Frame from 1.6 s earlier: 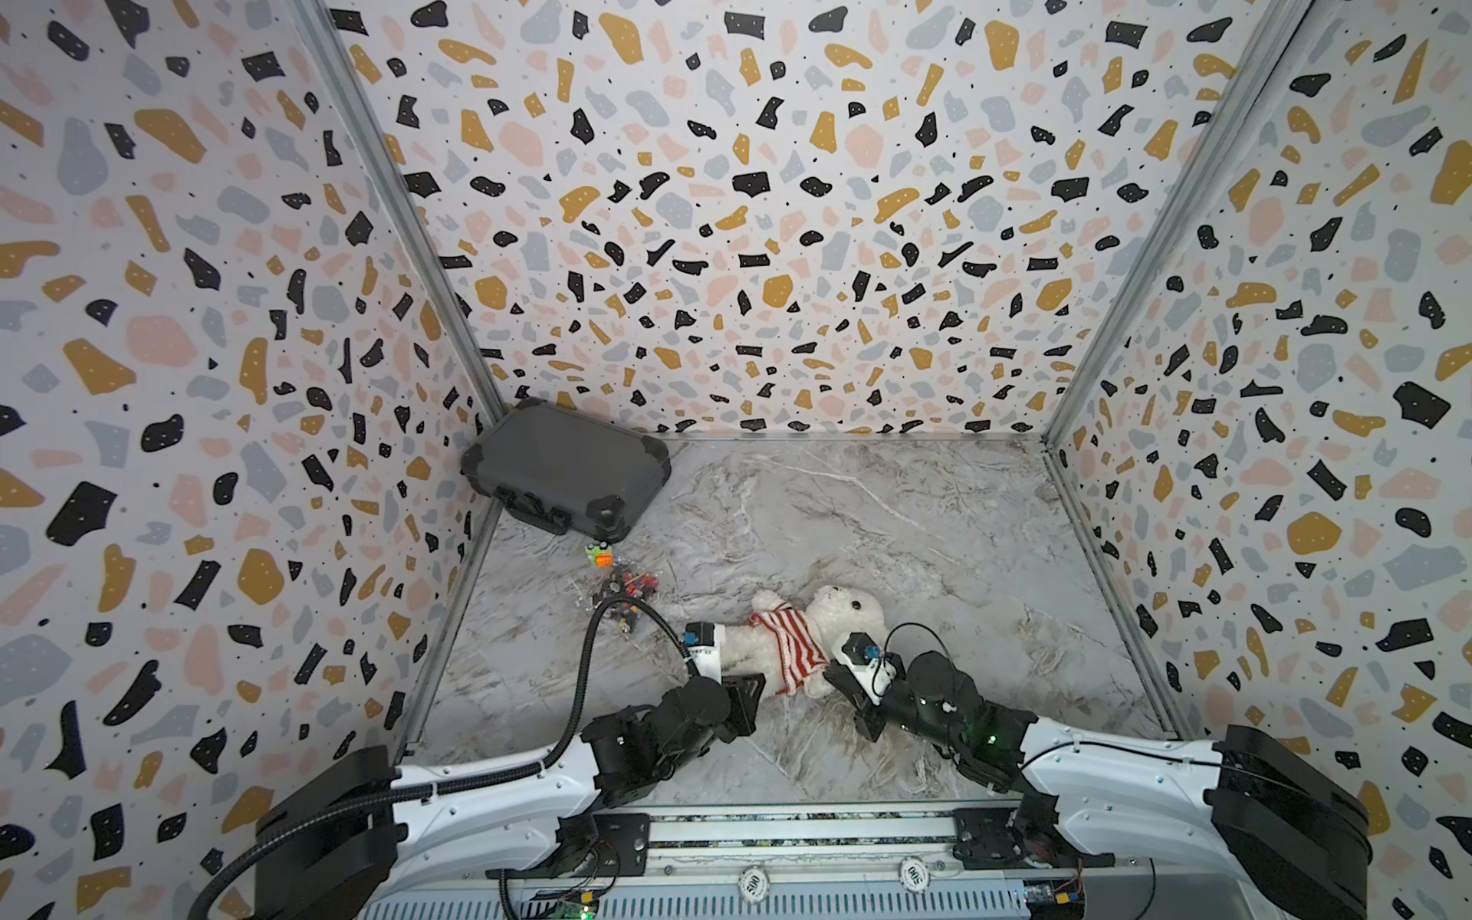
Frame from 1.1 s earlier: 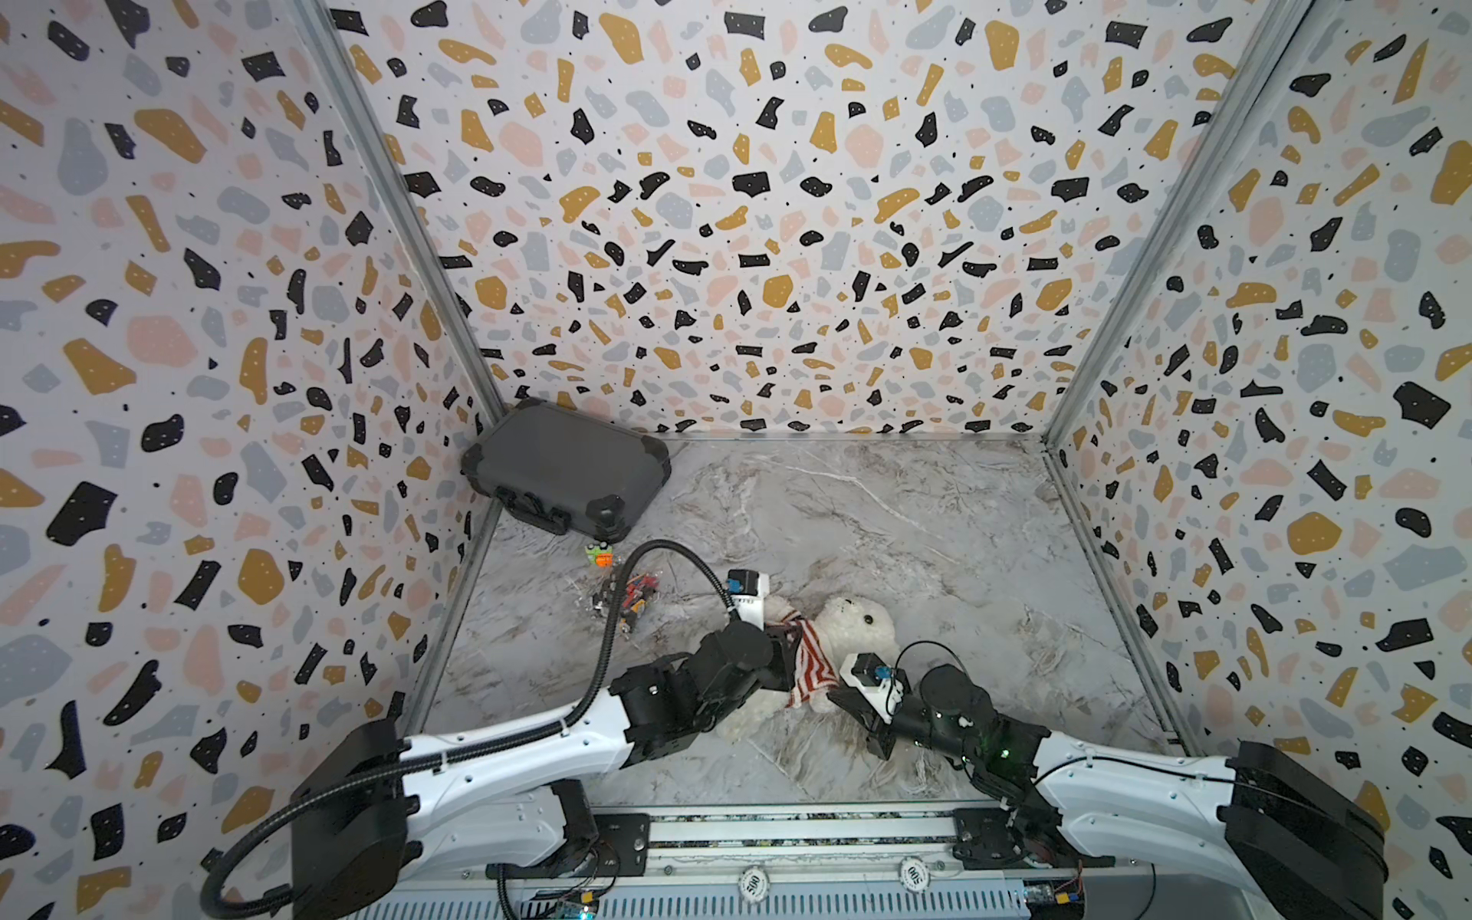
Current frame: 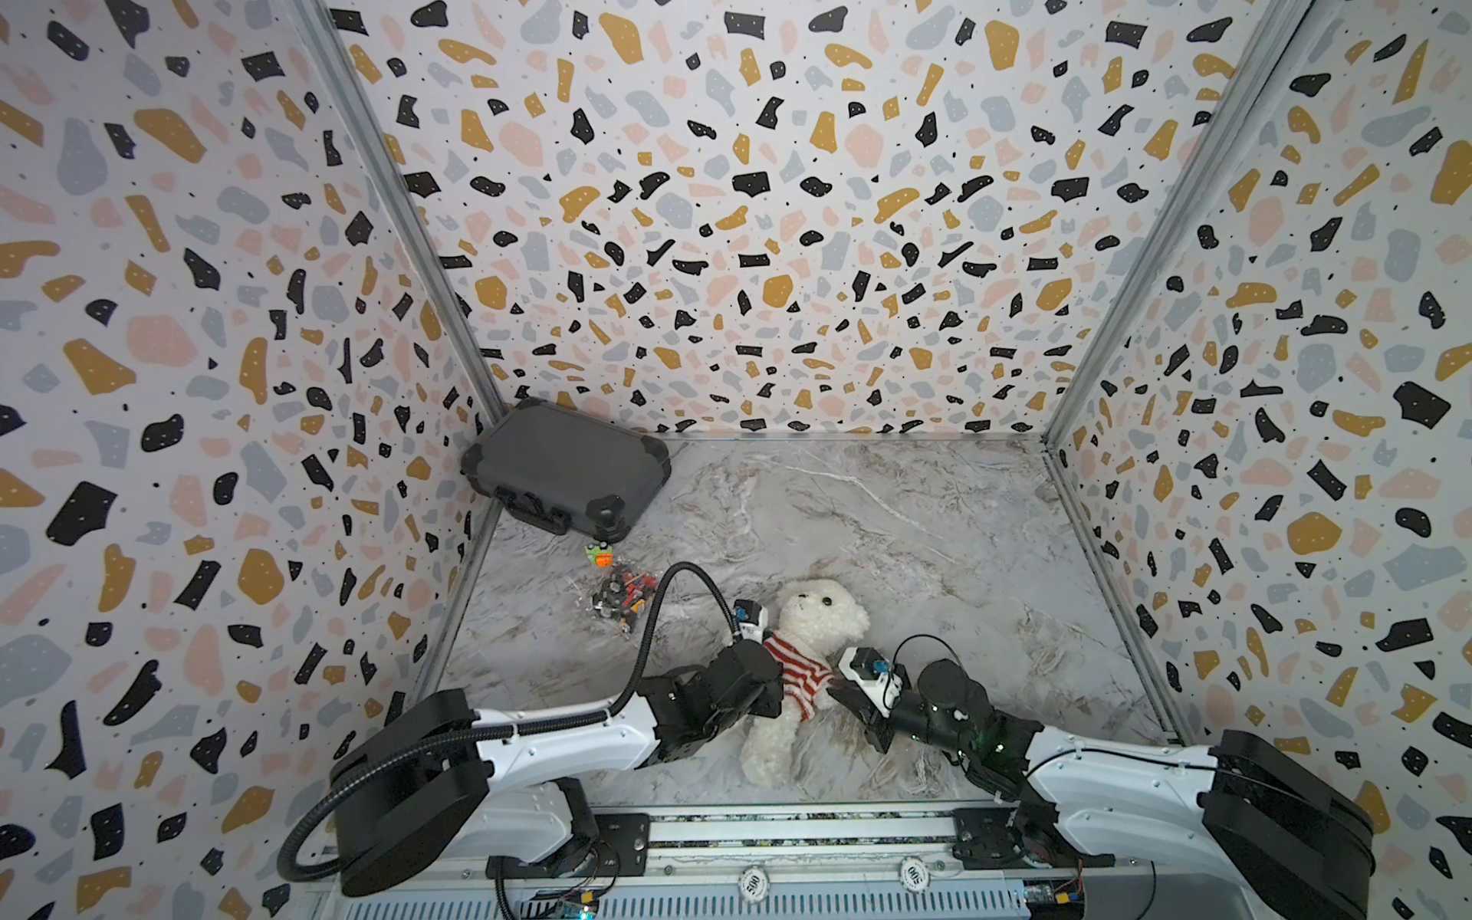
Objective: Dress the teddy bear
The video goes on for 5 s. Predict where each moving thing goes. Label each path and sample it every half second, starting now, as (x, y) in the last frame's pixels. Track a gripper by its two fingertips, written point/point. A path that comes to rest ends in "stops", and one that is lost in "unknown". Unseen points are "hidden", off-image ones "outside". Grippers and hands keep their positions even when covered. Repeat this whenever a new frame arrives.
robot's left gripper: (771, 669)/(782, 671) (776, 670)/(784, 670) (778, 669)/(784, 670) (765, 664)/(781, 666) (774, 637)/(806, 644) (795, 650)/(796, 650) (767, 649)/(768, 649) (771, 652)/(771, 652) (785, 653)/(785, 653) (788, 656)/(788, 656) (773, 655)/(784, 656)
robot's right gripper: (829, 689)/(832, 683) (840, 675)/(858, 656) (839, 680)/(847, 672) (839, 672)/(840, 671) (827, 665)/(827, 664) (826, 664)/(827, 662) (835, 660)/(836, 659) (837, 656)/(842, 649) (830, 664)/(850, 638) (833, 661)/(841, 651) (839, 655)/(840, 653)

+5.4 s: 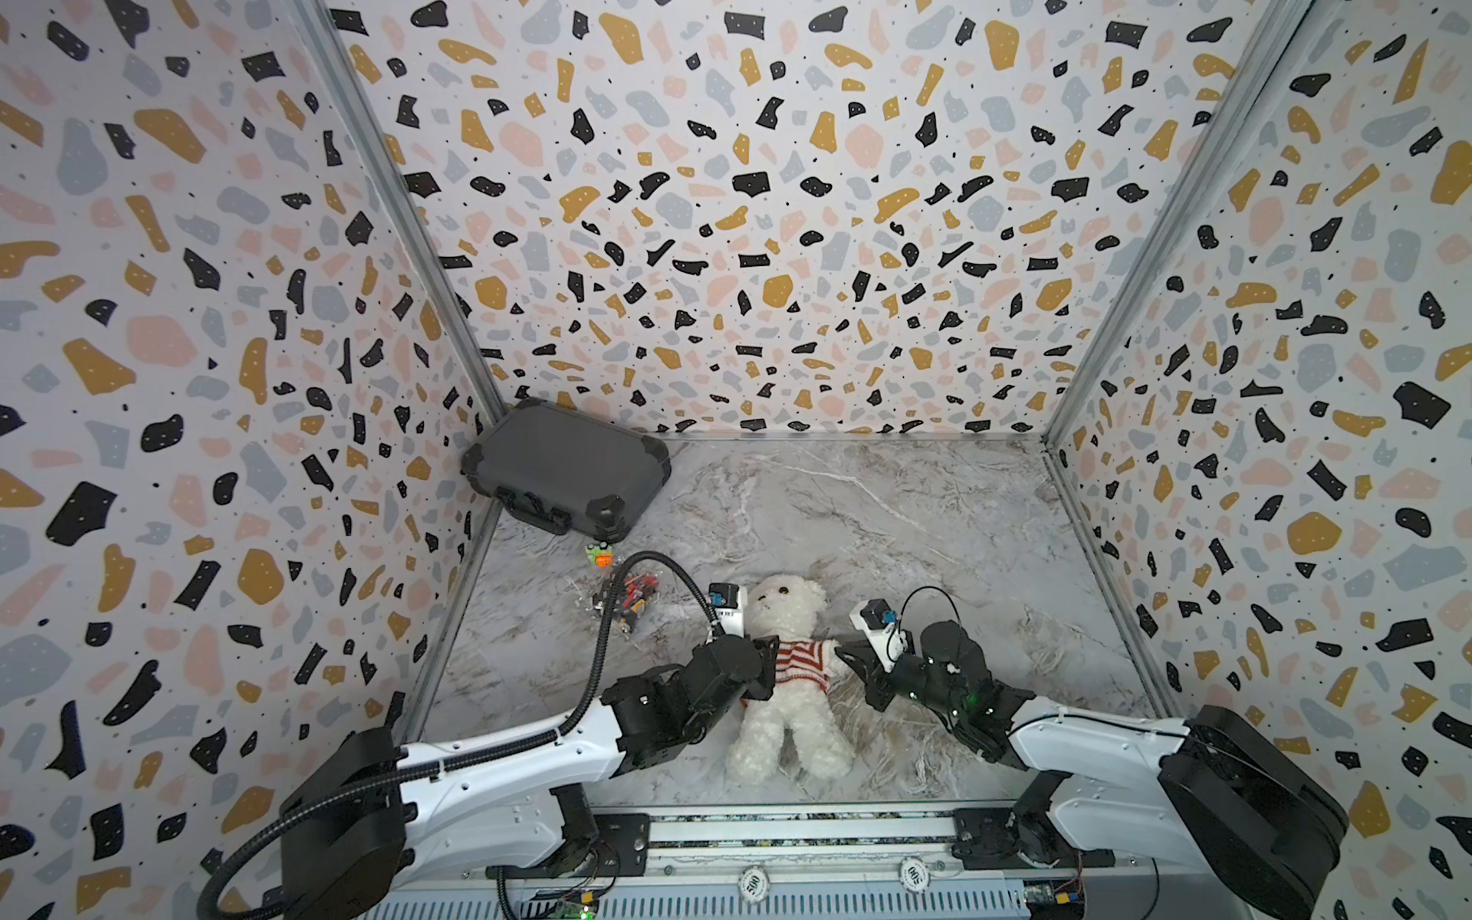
white teddy bear: (789, 674) (796, 674) (807, 683) (809, 681) (824, 672) stops
red and white striped sweater: (791, 662) (794, 662) (805, 671) (805, 668) (820, 656) stops
robot's left gripper: (751, 638)/(777, 640) (754, 661)/(777, 664) (771, 679)/(793, 684) (770, 675)/(792, 679) (787, 669)/(809, 673) (799, 664)/(821, 668) (797, 659)/(826, 663) (791, 645)/(820, 649) (810, 625)/(833, 628) stops
robot's right gripper: (837, 650)/(839, 648) (841, 647)/(843, 645) (846, 658)/(851, 654) (832, 649)/(854, 626) (828, 668)/(836, 657) (841, 664)/(841, 663) (845, 668)/(845, 667) (841, 668)/(842, 667) (834, 676)/(834, 675) (843, 681)/(844, 680) (844, 665)/(859, 652)

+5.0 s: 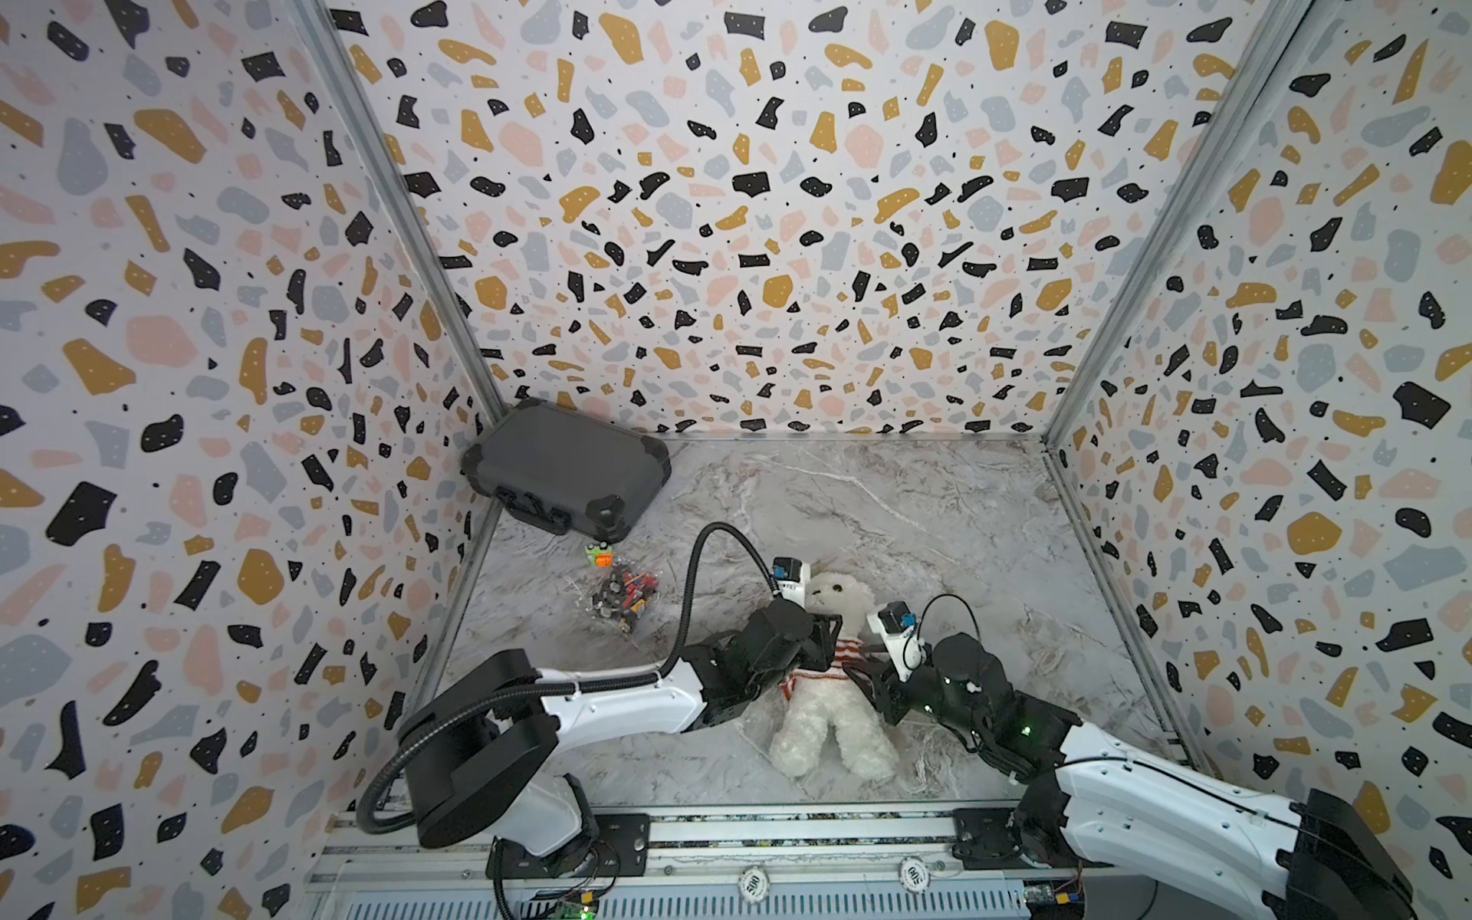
red and white striped sweater: (830, 660) (826, 663) (823, 667) (823, 667) (823, 667) (812, 667) (802, 667) stops
robot's left gripper: (819, 619)/(842, 622) (761, 645)/(784, 645) (756, 657)/(777, 655) (771, 661)/(781, 660) (777, 656)/(778, 656) (769, 646)/(770, 646) (757, 651)/(758, 651) stops
robot's right gripper: (844, 665)/(859, 652) (810, 664)/(823, 644) (789, 684)/(800, 663) (796, 673)/(800, 664) (805, 666)/(805, 665) (808, 692)/(808, 691) (803, 701)/(803, 701) (807, 682)/(818, 665) (816, 668)/(834, 645) (825, 672)/(836, 658) (825, 679)/(840, 660)

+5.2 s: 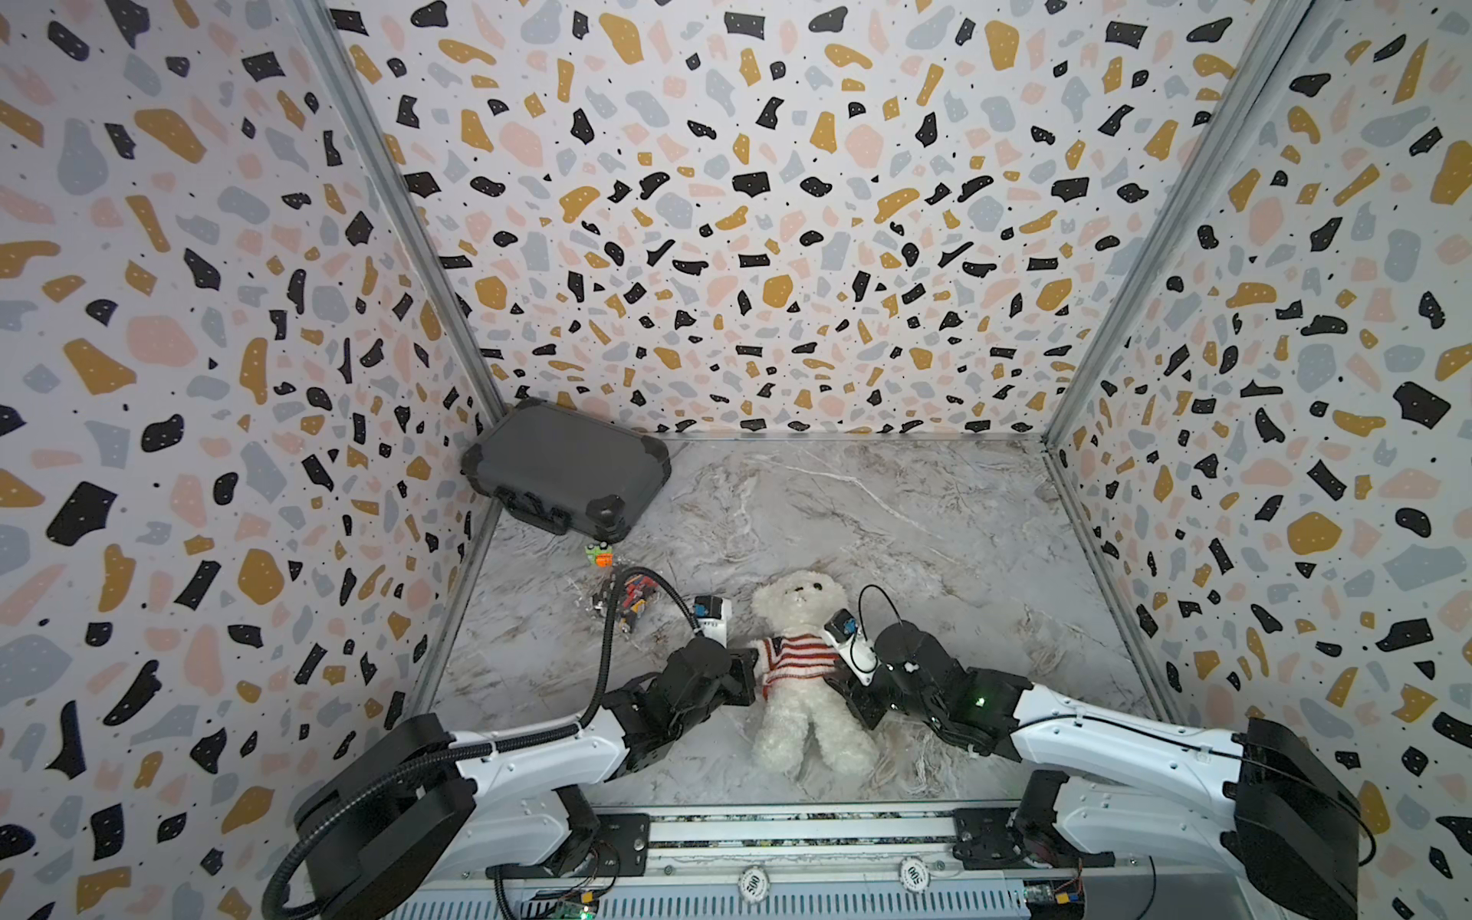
white teddy bear: (805, 672) (804, 670) (803, 669) (803, 669) (797, 665) (788, 656) (785, 653) (782, 649) (796, 635) (839, 612) (851, 607)
red and white striped sweater: (798, 660) (798, 657) (798, 655) (797, 655) (789, 653) (780, 648) (780, 647) (780, 646) (794, 628) (835, 605) (846, 600)
robot's left gripper: (754, 654)/(756, 654) (754, 649)/(755, 649) (753, 647)/(753, 647) (753, 647)/(754, 647) (752, 643)/(754, 643) (746, 636)/(747, 636) (744, 633)/(746, 633) (743, 633)/(744, 633) (732, 626)/(760, 625) (742, 626)/(770, 627) (749, 626)/(777, 627)
robot's right gripper: (826, 677)/(836, 664) (834, 683)/(835, 682) (832, 682)/(840, 673) (820, 656)/(838, 636) (799, 664)/(819, 637) (783, 719)/(802, 677) (780, 748)/(803, 698) (789, 723)/(794, 712) (816, 667)/(818, 663) (869, 638)/(870, 637) (882, 635)/(884, 634)

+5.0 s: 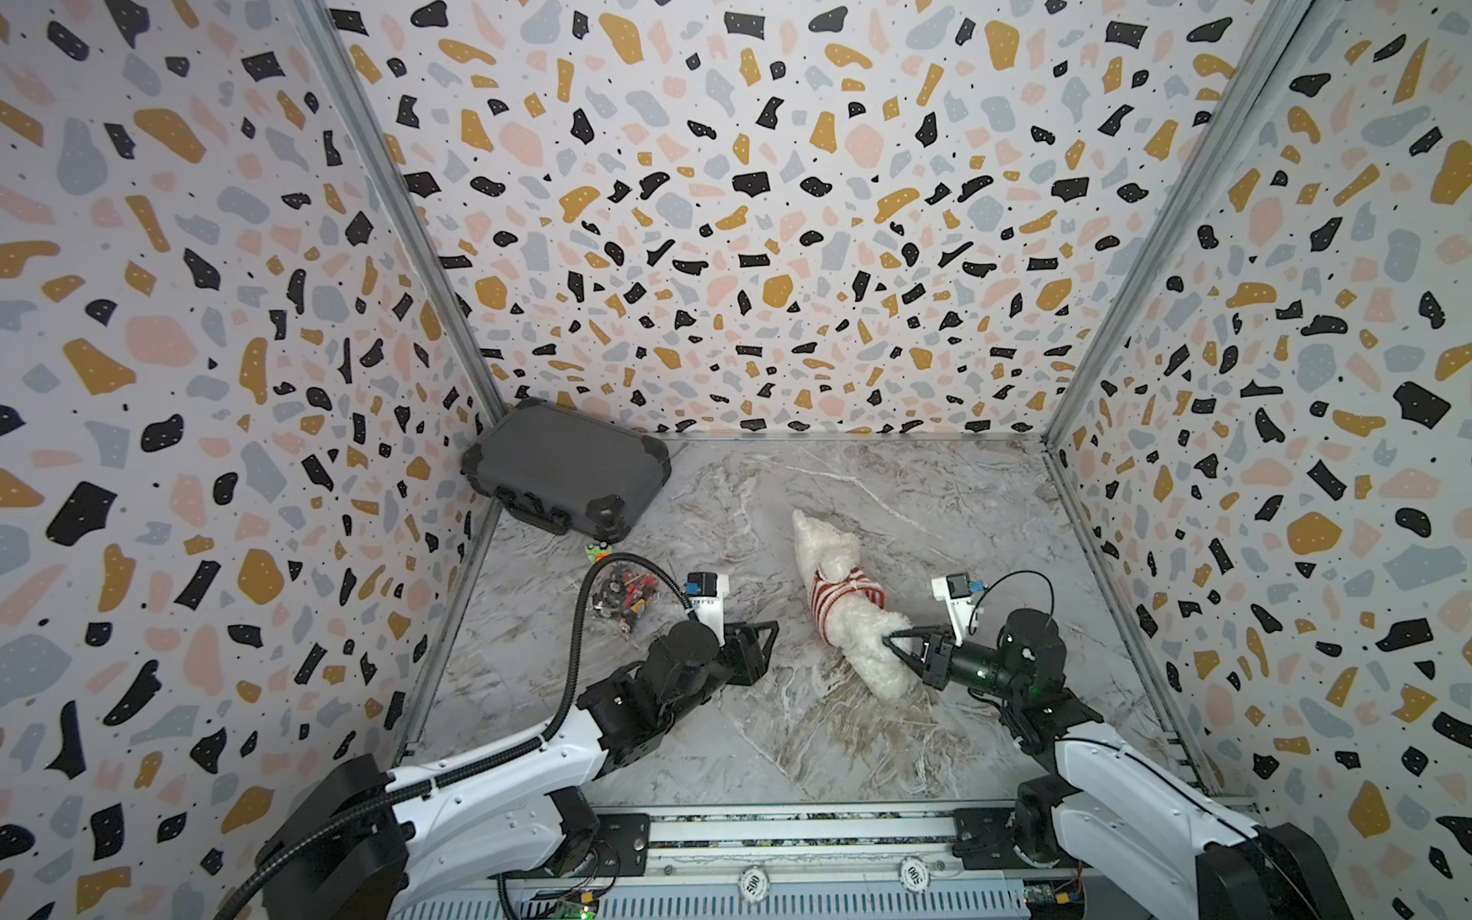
white teddy bear: (851, 607) (833, 621) (833, 619) (838, 622) (825, 627) (796, 629) (799, 623) (771, 629) (782, 627) (814, 622) (832, 616)
red and white striped sweater: (846, 600) (833, 619) (836, 617) (842, 620) (825, 624) (789, 625) (792, 620) (765, 632) (780, 621) (816, 610) (834, 607)
robot's left gripper: (749, 626)/(777, 627) (757, 626)/(785, 628) (784, 608)/(813, 609) (802, 603)/(813, 602) (785, 599)/(786, 599) (773, 599)/(774, 599) (798, 592)/(799, 593) (760, 598)/(760, 598) (767, 591)/(767, 591) (854, 591)/(854, 591) (875, 591)/(905, 604)
robot's right gripper: (882, 635)/(884, 634) (854, 663)/(856, 660) (848, 669)/(850, 666) (848, 669)/(850, 667) (840, 679)/(842, 675) (831, 678)/(832, 675) (853, 667)/(858, 660) (853, 657)/(868, 637) (859, 658)/(878, 633) (897, 635)/(922, 621) (904, 630)/(932, 618)

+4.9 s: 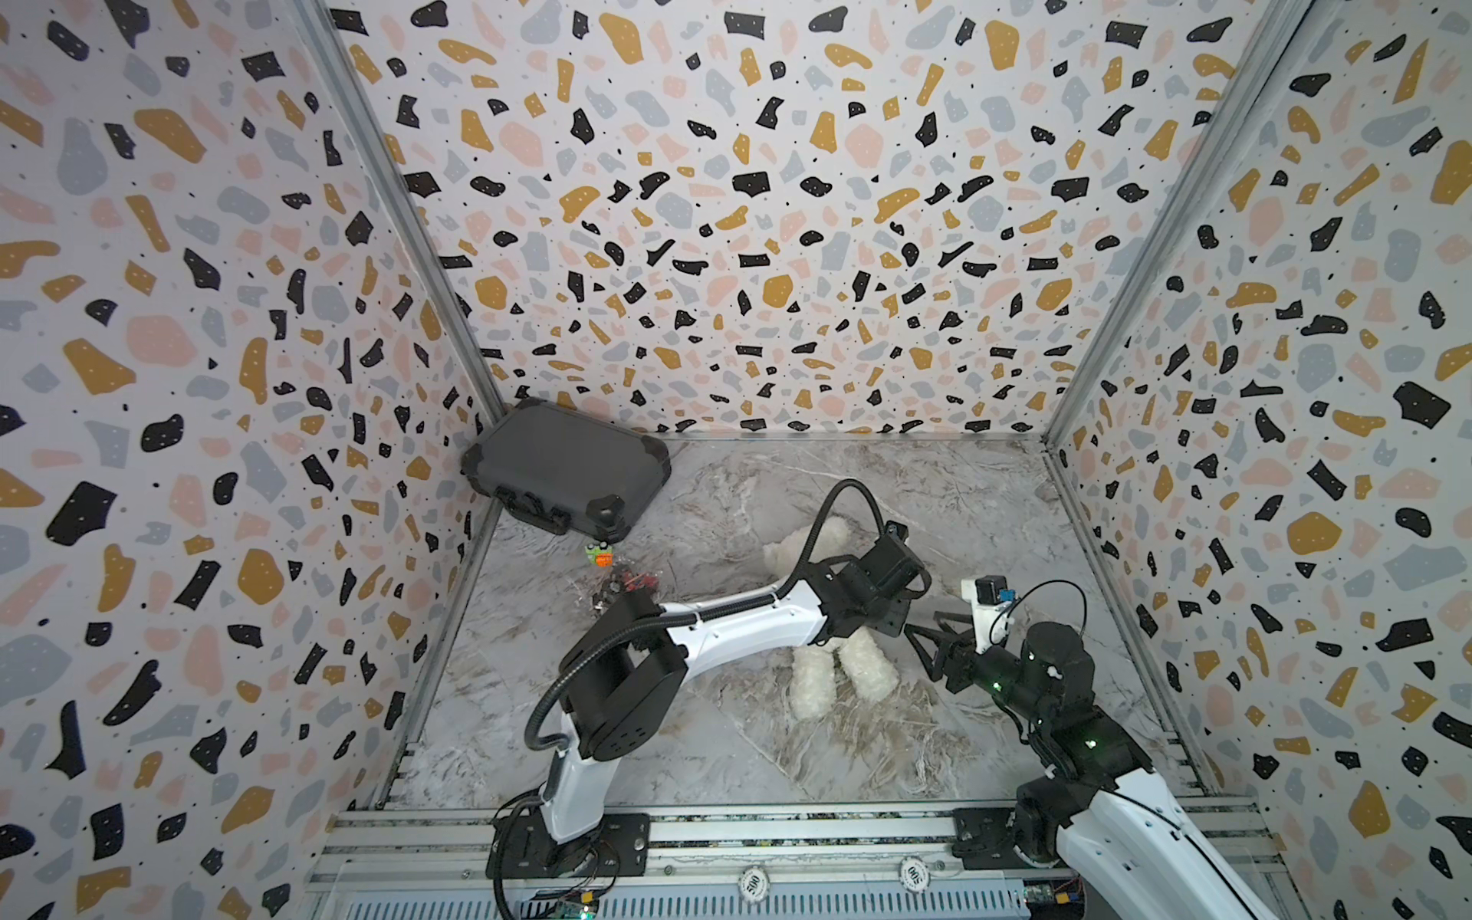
robot's left gripper: (877, 594)/(906, 607) (807, 594)/(837, 601) (784, 600)/(811, 603) (782, 602)/(808, 605) (785, 612)/(812, 615) (797, 633)/(824, 640) (817, 635)/(823, 637) (820, 649)/(821, 649) (790, 636)/(808, 640) (748, 643)/(774, 645) (769, 646)/(794, 651)
robot's right gripper: (905, 629)/(933, 617) (862, 638)/(886, 619) (839, 618)/(852, 607) (842, 626)/(847, 622) (848, 654)/(852, 651) (841, 627)/(856, 613) (850, 618)/(866, 607) (851, 622)/(868, 609) (825, 630)/(853, 605) (827, 631)/(852, 611) (840, 627)/(863, 613)

